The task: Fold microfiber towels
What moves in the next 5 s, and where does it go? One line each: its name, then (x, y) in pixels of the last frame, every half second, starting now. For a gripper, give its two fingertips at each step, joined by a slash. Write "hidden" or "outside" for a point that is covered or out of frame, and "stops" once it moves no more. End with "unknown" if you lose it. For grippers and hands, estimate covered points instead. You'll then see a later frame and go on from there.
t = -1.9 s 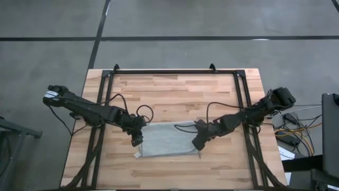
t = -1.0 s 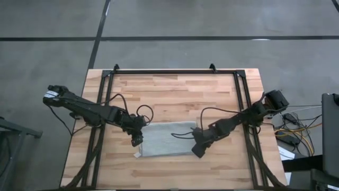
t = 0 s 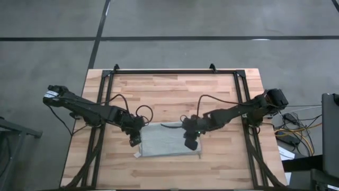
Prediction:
robot's left gripper: (139, 134)/(140, 138) (146, 126)/(147, 129) (144, 119)/(145, 122) (142, 118)/(142, 122) (141, 123)/(141, 126) (141, 125)/(140, 128) (142, 122)/(141, 126) stops
robot's right gripper: (184, 138)/(184, 136) (182, 128)/(183, 127) (183, 119)/(183, 118) (186, 112)/(187, 111) stops

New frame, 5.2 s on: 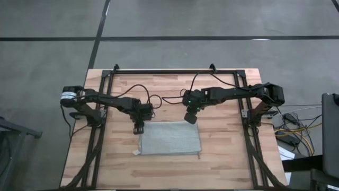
robot's right gripper: (187, 111)/(188, 109) (187, 111)/(188, 109) (188, 111)/(188, 109) (189, 111)/(190, 110) (189, 112)/(190, 110) (189, 112)/(190, 110) (189, 112)/(190, 110) (189, 112)/(190, 110) (189, 112)/(190, 110) (194, 108)/(194, 107) (193, 107)/(194, 106)

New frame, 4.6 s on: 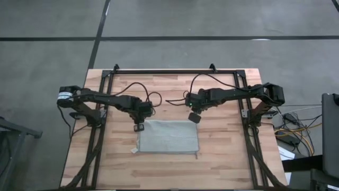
robot's right gripper: (194, 108)/(194, 107) (193, 105)/(194, 104) (191, 101)/(192, 100) stops

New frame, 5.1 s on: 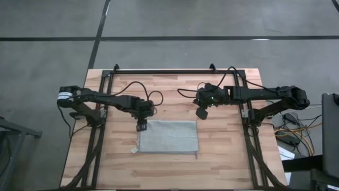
robot's left gripper: (146, 116)/(146, 122) (141, 119)/(141, 124) (141, 120)/(141, 125) (142, 120)/(142, 125) (141, 120)/(142, 125) stops
robot's right gripper: (193, 103)/(194, 102) (193, 103)/(194, 102) (193, 103)/(194, 102) (194, 103)/(194, 102) (193, 107)/(193, 106) (193, 115)/(193, 114) stops

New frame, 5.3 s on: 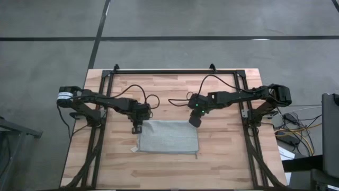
robot's right gripper: (190, 116)/(191, 115) (190, 117)/(192, 113) (192, 119)/(194, 115) (191, 123)/(193, 119) (192, 127)/(194, 122) stops

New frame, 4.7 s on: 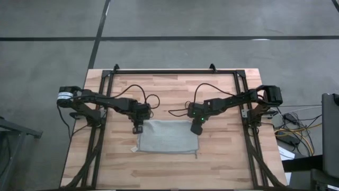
robot's left gripper: (142, 123)/(142, 123) (145, 122)/(145, 123) (146, 121)/(146, 122) (142, 121)/(142, 121) (141, 123)/(141, 123) (140, 130)/(140, 130) (142, 134)/(142, 135) (141, 137)/(141, 138) (139, 140)/(139, 141) stops
robot's right gripper: (193, 125)/(193, 125) (192, 125)/(192, 125) (192, 123)/(192, 123) (192, 121)/(192, 121) (193, 122)/(193, 122) (195, 128)/(195, 128) (195, 131)/(195, 131) (196, 135)/(196, 135) (196, 136)/(196, 136) (194, 137)/(194, 137) (194, 139)/(194, 139)

